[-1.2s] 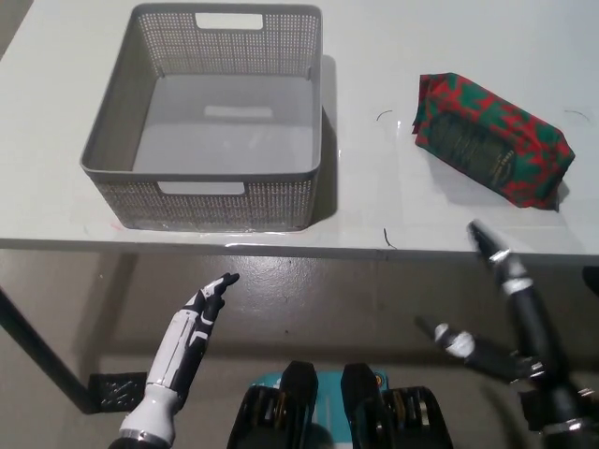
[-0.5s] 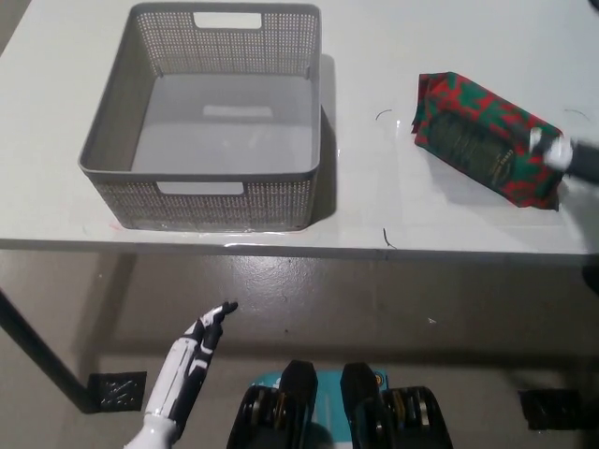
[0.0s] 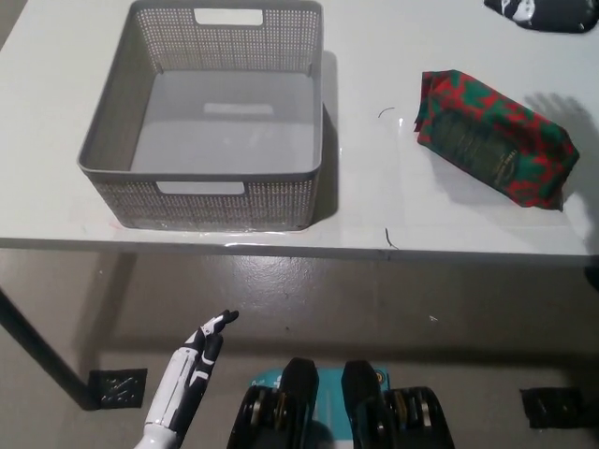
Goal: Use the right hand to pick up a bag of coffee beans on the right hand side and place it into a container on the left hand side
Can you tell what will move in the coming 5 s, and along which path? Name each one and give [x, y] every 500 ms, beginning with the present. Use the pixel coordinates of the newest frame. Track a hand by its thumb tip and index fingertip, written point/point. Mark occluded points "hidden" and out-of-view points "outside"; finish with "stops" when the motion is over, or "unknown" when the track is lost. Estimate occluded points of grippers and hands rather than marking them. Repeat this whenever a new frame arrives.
red and green coffee bag: [496, 139] [496, 139] [496, 139] [495, 140] [494, 139] [495, 135] [498, 122] [497, 103] [487, 0] [373, 0] [286, 9]
left robot hand: [217, 336]/[238, 313] [218, 337]/[238, 313] [219, 336]/[239, 312] [219, 334]/[239, 310] [219, 331]/[237, 307] [218, 326]/[236, 303] [219, 322]/[237, 299] [217, 318]/[236, 296] [217, 320]/[236, 297] [223, 326]/[238, 299] [231, 325]/[243, 298]
right robot hand: [485, 2]/[533, 0] [483, 55]/[524, 4] [472, 94]/[507, 27] [457, 141]/[487, 82] [460, 161]/[483, 112] [473, 152]/[489, 108] [480, 136]/[496, 82] [480, 109]/[503, 62] [473, 0]/[495, 0] [358, 0]/[376, 0] [266, 0]/[283, 0]

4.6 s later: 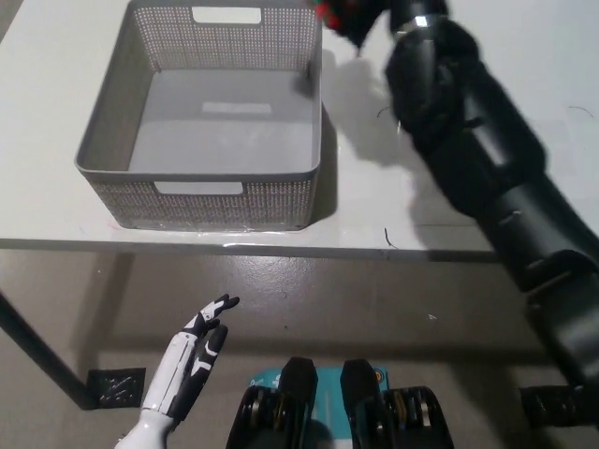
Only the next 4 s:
red and green coffee bag: [346, 0] [271, 11] [266, 22] [231, 130] stops
left robot hand: [224, 326]/[239, 299] [233, 325]/[244, 297] [241, 323]/[252, 294] [251, 321]/[259, 290] [256, 320]/[264, 292] [255, 321]/[263, 294] [253, 321]/[261, 295] [236, 326]/[246, 302] [230, 326]/[241, 301]
right robot hand: [330, 0]/[349, 0] [250, 0]/[267, 0] [245, 6]/[262, 0] [220, 22]/[262, 0] [296, 0]/[351, 0] [413, 48]/[496, 0] [429, 259]/[487, 169] [399, 385]/[440, 307] [400, 379]/[439, 300]

